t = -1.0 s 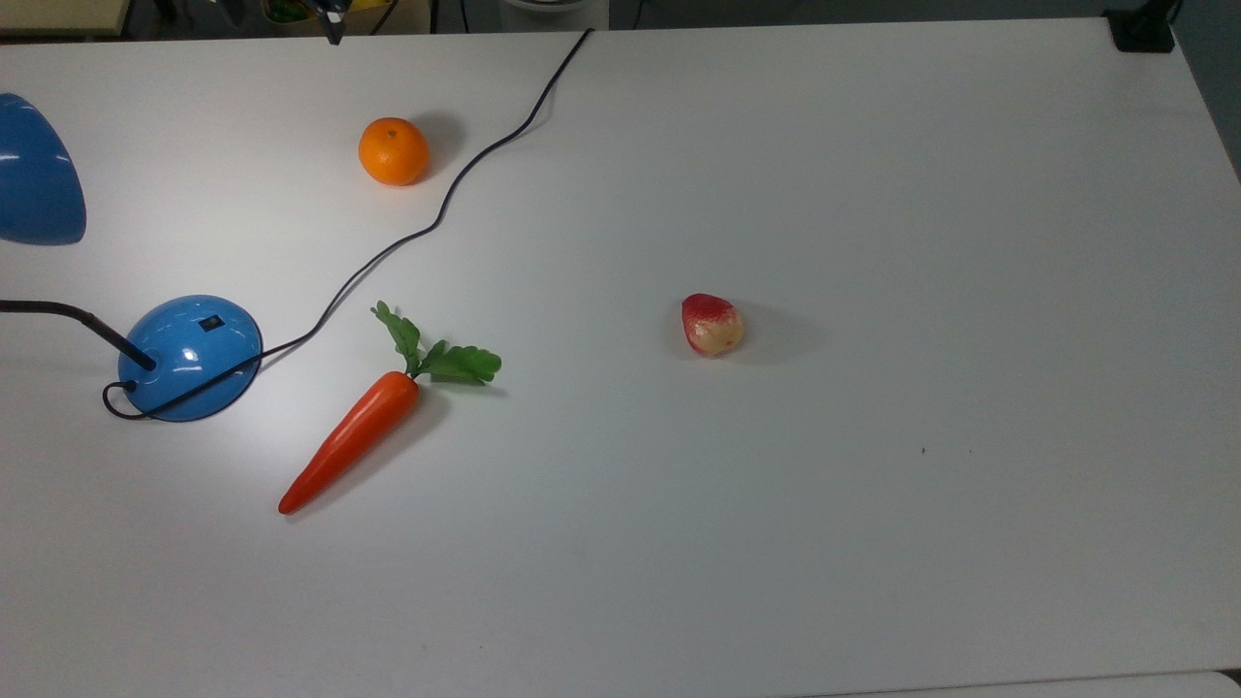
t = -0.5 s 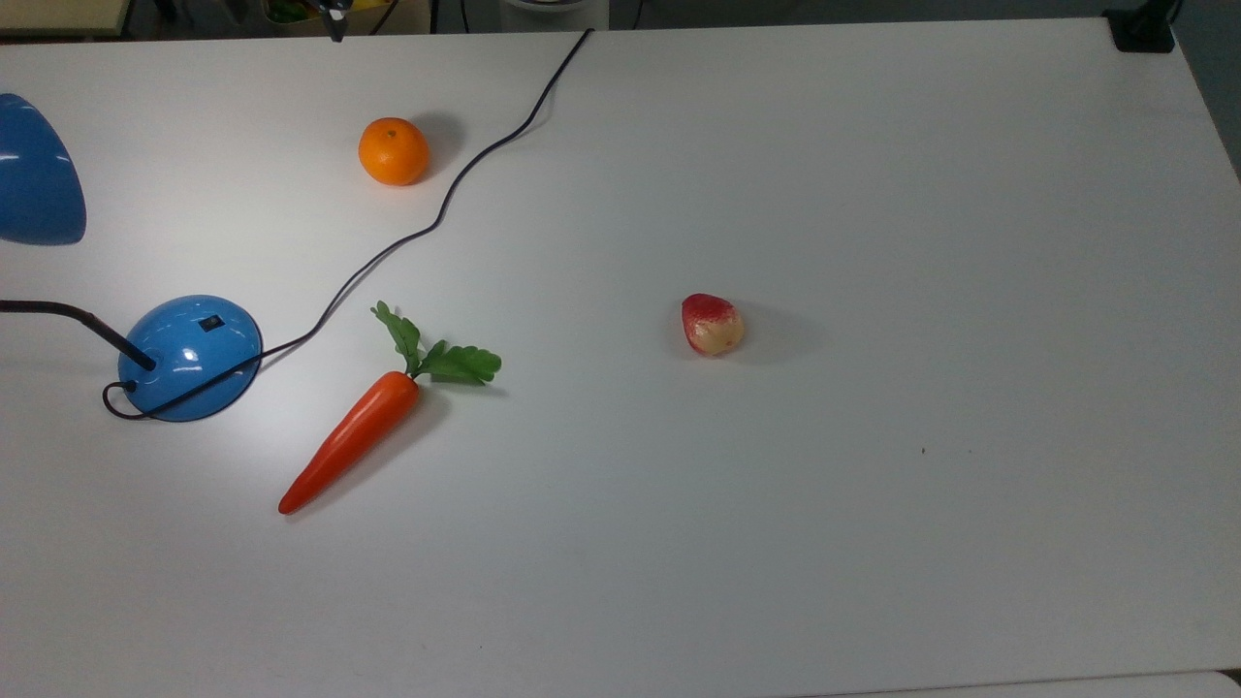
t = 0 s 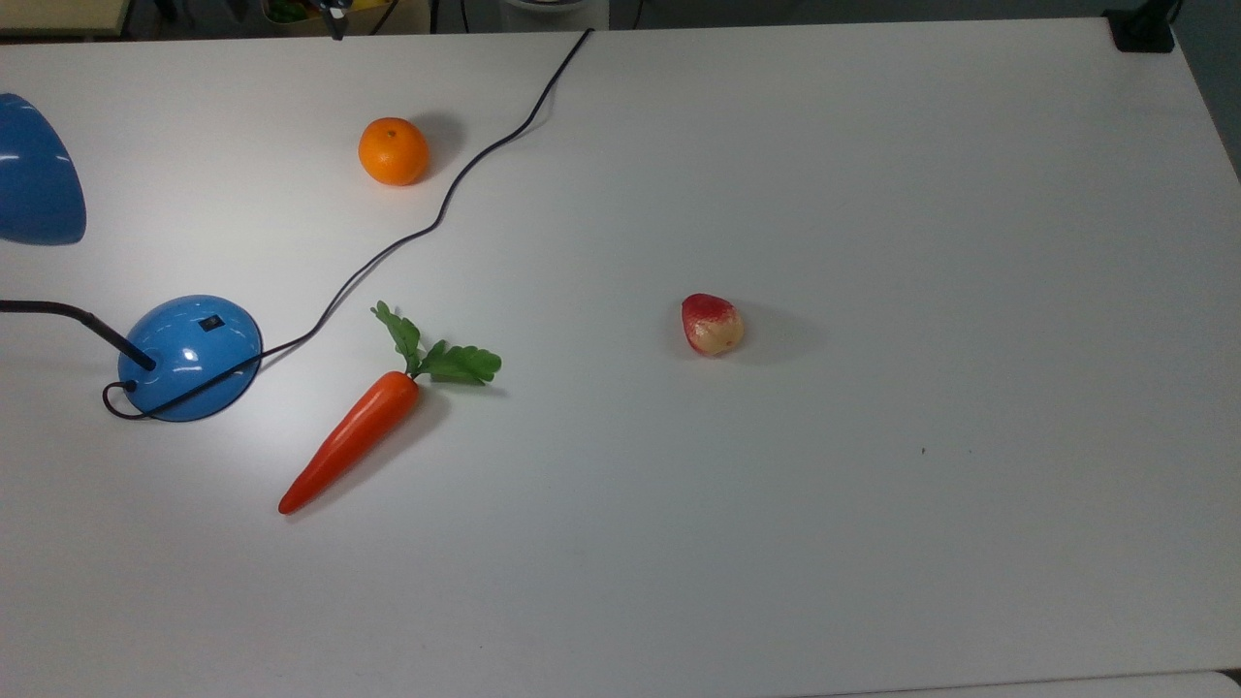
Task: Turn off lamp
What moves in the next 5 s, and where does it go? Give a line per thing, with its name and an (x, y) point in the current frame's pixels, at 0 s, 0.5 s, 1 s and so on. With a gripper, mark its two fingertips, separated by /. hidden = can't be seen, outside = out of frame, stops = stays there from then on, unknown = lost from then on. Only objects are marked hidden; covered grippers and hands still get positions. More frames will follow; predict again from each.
gripper: (243, 16)/(335, 33) (273, 30)/(316, 39) (271, 73)/(272, 73) (241, 137)/(242, 137) (215, 224)/(216, 225) (198, 273)/(199, 274) (190, 309)/(191, 309) (203, 317)/(203, 317) (214, 320)/(215, 321) (221, 320)/(221, 320) (231, 309)/(232, 310)

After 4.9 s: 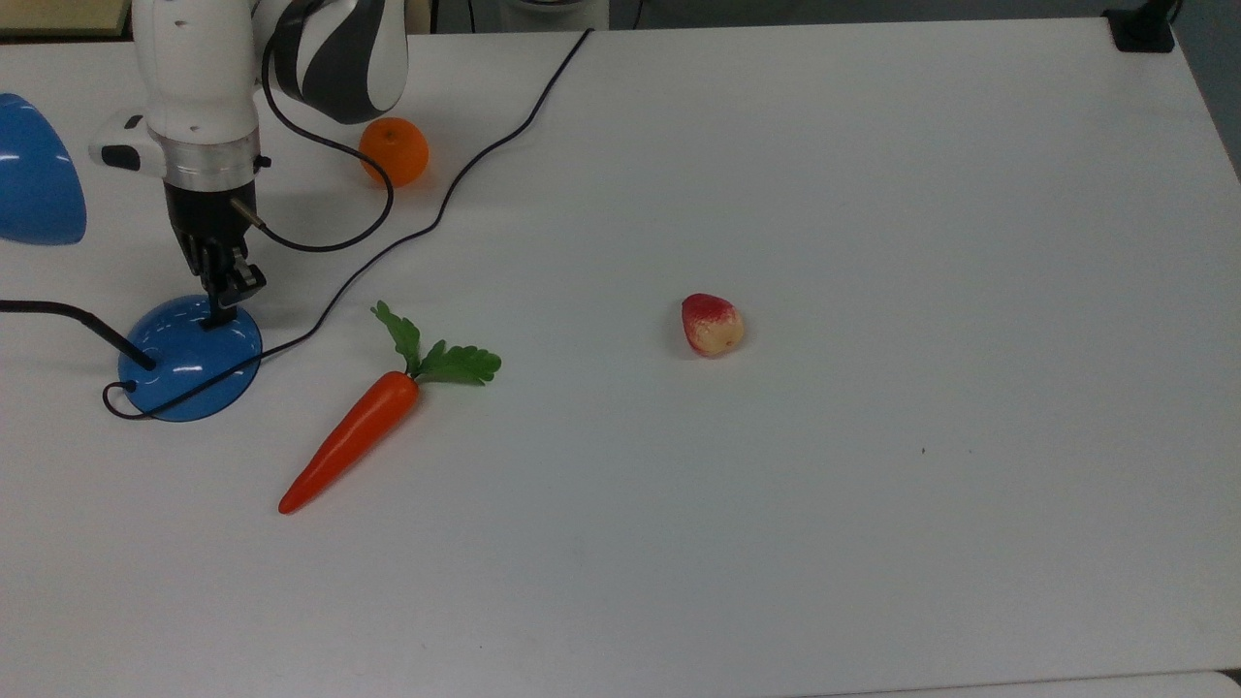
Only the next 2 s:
gripper: (227, 317)/(227, 317) (239, 266)/(240, 266) (331, 152)/(344, 157) (332, 59)/(421, 72) (290, 10)/(386, 19)

